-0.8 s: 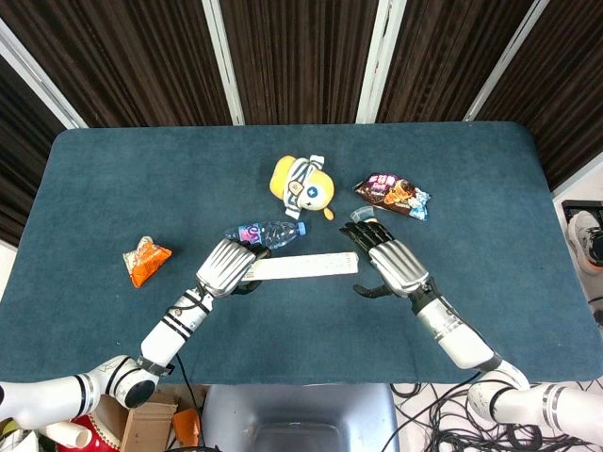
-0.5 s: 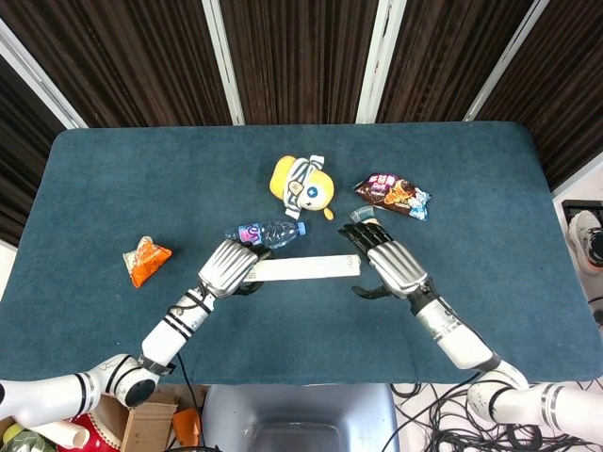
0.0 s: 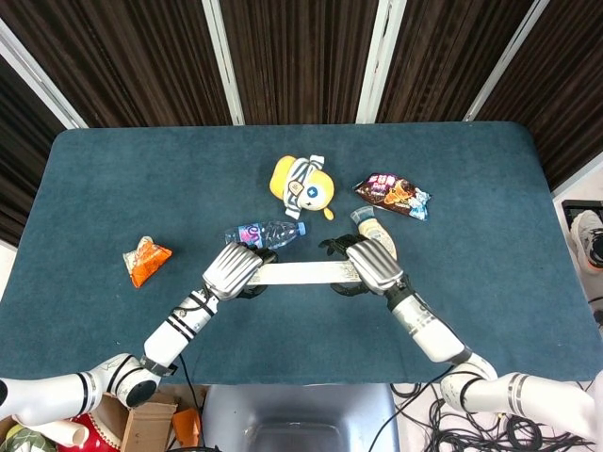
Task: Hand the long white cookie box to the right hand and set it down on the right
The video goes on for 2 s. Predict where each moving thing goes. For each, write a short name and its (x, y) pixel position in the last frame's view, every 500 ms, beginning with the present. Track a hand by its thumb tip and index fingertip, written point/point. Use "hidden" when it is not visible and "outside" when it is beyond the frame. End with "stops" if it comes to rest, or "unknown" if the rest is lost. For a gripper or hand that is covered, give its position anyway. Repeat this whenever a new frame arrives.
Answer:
long white cookie box: (302, 273) (301, 271) (312, 258) (377, 279) (412, 293)
left robot hand: (266, 286)/(276, 256) (263, 285)/(274, 256) (257, 293)/(270, 231) (144, 282)/(147, 218) (115, 297)/(115, 236)
right robot hand: (332, 285)/(320, 246) (328, 282)/(323, 253) (339, 276)/(338, 247) (416, 302)/(416, 276) (453, 319)/(449, 268)

